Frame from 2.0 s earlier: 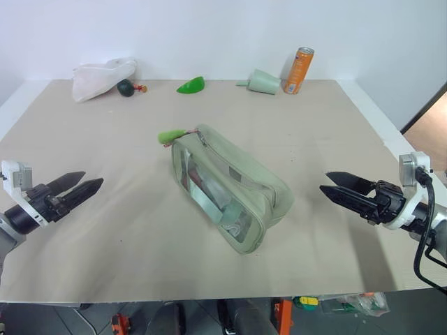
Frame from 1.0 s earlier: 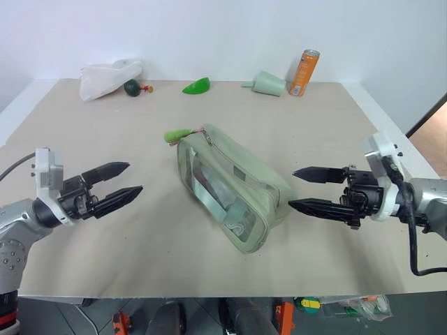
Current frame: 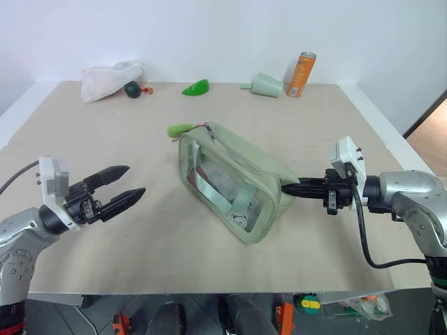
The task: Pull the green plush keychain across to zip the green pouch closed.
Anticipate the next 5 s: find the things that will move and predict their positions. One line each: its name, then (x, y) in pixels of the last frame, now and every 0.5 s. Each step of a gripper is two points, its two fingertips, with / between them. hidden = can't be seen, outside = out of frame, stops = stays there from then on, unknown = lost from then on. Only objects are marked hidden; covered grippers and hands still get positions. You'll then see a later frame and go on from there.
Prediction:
green pouch: (237, 182) (233, 129) (217, 143) (199, 160) (194, 177) (199, 178) (204, 179) (205, 179) stops
green plush keychain: (180, 130) (163, 94) (142, 111) (117, 129) (122, 155) (130, 161) (135, 164) stops
left gripper: (130, 167)/(146, 188) (129, 167)/(145, 188) (112, 173)/(128, 191) (104, 177)/(120, 194) (100, 176)/(118, 193) (114, 173)/(130, 188) (117, 173)/(132, 188) (119, 167)/(134, 186) (124, 155)/(137, 179) (129, 143)/(141, 172) (140, 140)/(151, 174)
right gripper: (283, 184)/(281, 188) (279, 126)/(277, 130) (259, 126)/(256, 132) (247, 139)/(245, 146) (244, 153)/(245, 162) (251, 155)/(252, 162) (249, 146)/(257, 176) (251, 149)/(260, 187) (255, 157)/(259, 194) (259, 165)/(257, 202) (261, 171)/(257, 195)

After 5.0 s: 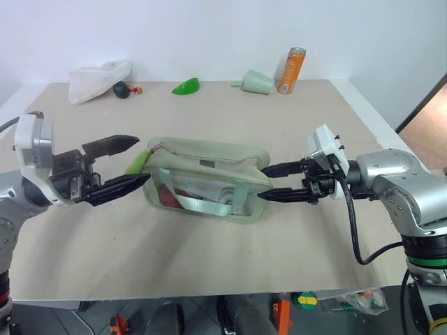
green plush keychain: (138, 163) (138, 165) (140, 163) (139, 154) (138, 145) (148, 138) (180, 142) (186, 147) stops
left gripper: (140, 140)/(151, 174) (121, 142)/(138, 161) (131, 148)/(145, 170) (135, 143)/(146, 160) (137, 140)/(144, 148) (148, 136)/(154, 142) (183, 140)/(193, 159) (160, 133)/(173, 161) (136, 162)/(152, 183) (152, 168)/(156, 172) (152, 168)/(156, 172)
right gripper: (261, 171)/(257, 195) (261, 179)/(257, 185) (261, 178)/(257, 184) (260, 177)/(257, 184) (260, 177)/(256, 183) (260, 177)/(256, 183) (259, 177)/(256, 183) (259, 177)/(256, 183) (259, 177)/(256, 183) (259, 177)/(256, 183) (261, 170)/(260, 196)

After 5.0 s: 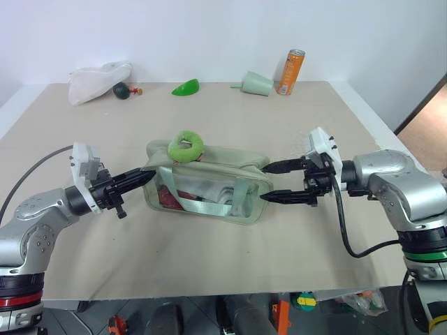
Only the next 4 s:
green pouch: (208, 182) (209, 182) (210, 181) (210, 181) (210, 181) (211, 181) (215, 180) stops
green plush keychain: (186, 147) (186, 147) (186, 144) (186, 145) (183, 144) (204, 149) (258, 162) (293, 181) (283, 196)
left gripper: (152, 168)/(156, 172) (153, 168)/(157, 172) (154, 167)/(159, 170) (154, 167)/(159, 170) (154, 167)/(158, 171) (155, 168)/(159, 171) (158, 168)/(162, 171) (161, 168)/(165, 172) (157, 165)/(166, 172)
right gripper: (261, 170)/(260, 196) (260, 82)/(253, 122) (211, 115)/(212, 156) (189, 119)/(191, 159) (185, 138)/(186, 153) (209, 148)/(208, 155) (261, 158)/(260, 165) (292, 176)/(291, 181) (279, 169)/(280, 183)

